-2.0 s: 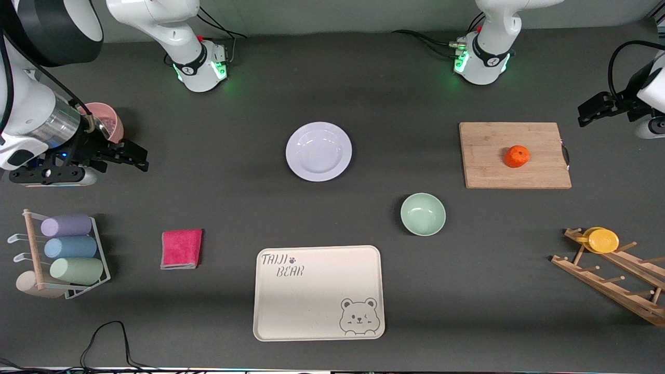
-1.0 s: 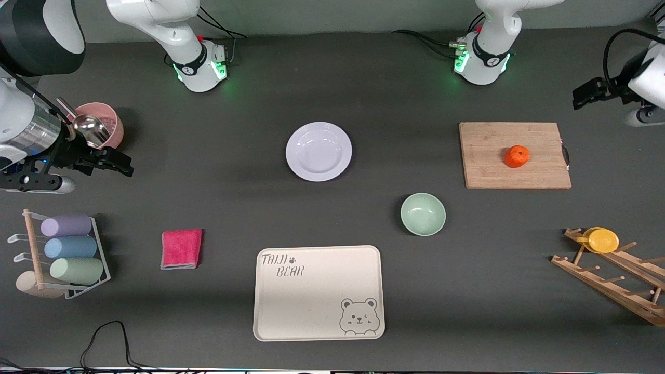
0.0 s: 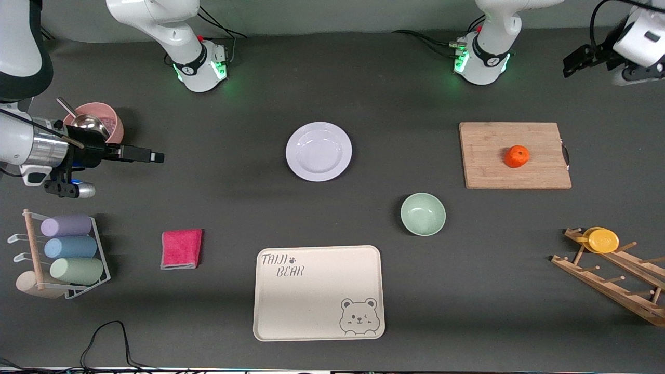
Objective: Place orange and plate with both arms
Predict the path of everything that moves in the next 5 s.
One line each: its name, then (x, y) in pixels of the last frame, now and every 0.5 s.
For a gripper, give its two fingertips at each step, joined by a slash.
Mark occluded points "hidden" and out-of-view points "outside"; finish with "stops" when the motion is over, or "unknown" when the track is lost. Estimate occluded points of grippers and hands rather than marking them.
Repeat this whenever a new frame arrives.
orange: (516, 156) (516, 156) (516, 156) (516, 156) (516, 156) (517, 155) (522, 152) (552, 133) (567, 109) (479, 115) hidden
robot's left gripper: (567, 73)/(608, 66) (538, 110)/(572, 105) (518, 140)/(548, 136) (507, 152)/(534, 148) (504, 155)/(530, 151) (507, 156)/(525, 153) (509, 153)/(528, 150) (540, 133)/(562, 130) (561, 102)/(589, 99) (470, 111)/(496, 107) (359, 129)/(381, 123)
robot's right gripper: (139, 157)/(162, 159) (168, 155)/(185, 156) (204, 156)/(221, 160) (220, 164)/(236, 163) (228, 168)/(242, 167) (235, 168)/(246, 168) (241, 167)/(249, 165) (245, 165)/(251, 163) (251, 166)/(257, 161) stops

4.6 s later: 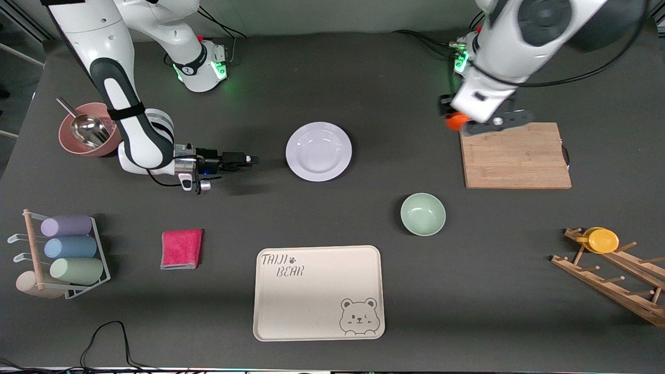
orange: (459, 117) hidden hidden hidden hidden (321, 146) stops
robot's left gripper: (449, 114)/(474, 109) (347, 131)/(368, 125) (317, 145)/(336, 140) (312, 149)/(329, 145) (307, 147)/(329, 141) (326, 165)/(354, 157) (407, 164)/(442, 156) (515, 157)/(554, 151) (578, 147)/(621, 140) (581, 142)/(625, 136) (574, 142)/(618, 137)
robot's right gripper: (253, 166)/(258, 161) (254, 167)/(260, 161) (259, 166)/(264, 160) (263, 165)/(269, 159) (263, 164)/(269, 158) (271, 163)/(278, 157) (276, 162)/(282, 157) (281, 162)/(287, 157) (286, 161)/(293, 155) stops

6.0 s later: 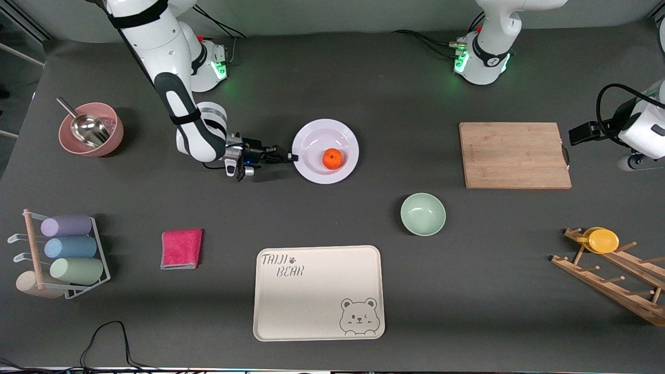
orange: (332, 159) (333, 159) (334, 162) (334, 168) (333, 187) (332, 215) (328, 260) (332, 284) (329, 297) (331, 292) (327, 292)
pale lavender plate: (325, 151) (326, 151) (326, 154) (326, 160) (324, 180) (321, 208) (316, 253) (322, 276) (320, 291) stops
robot's right gripper: (297, 159)/(297, 158) (298, 159)/(298, 159) (298, 161)/(298, 161) (298, 165)/(299, 164) (289, 182)/(289, 182) (286, 215)/(286, 214) (276, 259)/(276, 259) (286, 284)/(286, 284) (285, 295)/(286, 295) (285, 294)/(287, 294) (268, 291)/(281, 287)

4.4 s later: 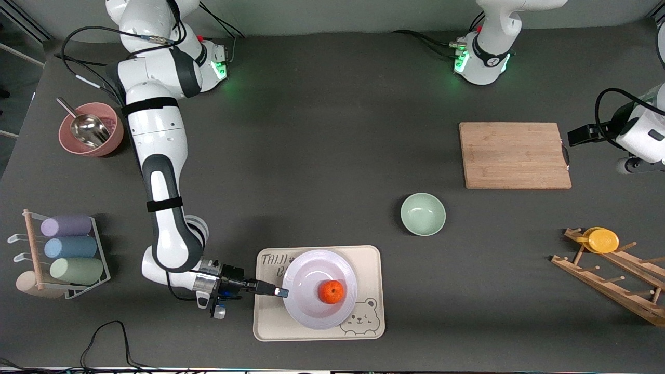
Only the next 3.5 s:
robot's right gripper: (285, 294)/(287, 294) (271, 291)/(283, 287) (233, 294)/(253, 284) (169, 261)/(198, 250) (130, 211)/(166, 201) (99, 175)/(136, 168) (80, 163)/(118, 157) (70, 161)/(109, 156)

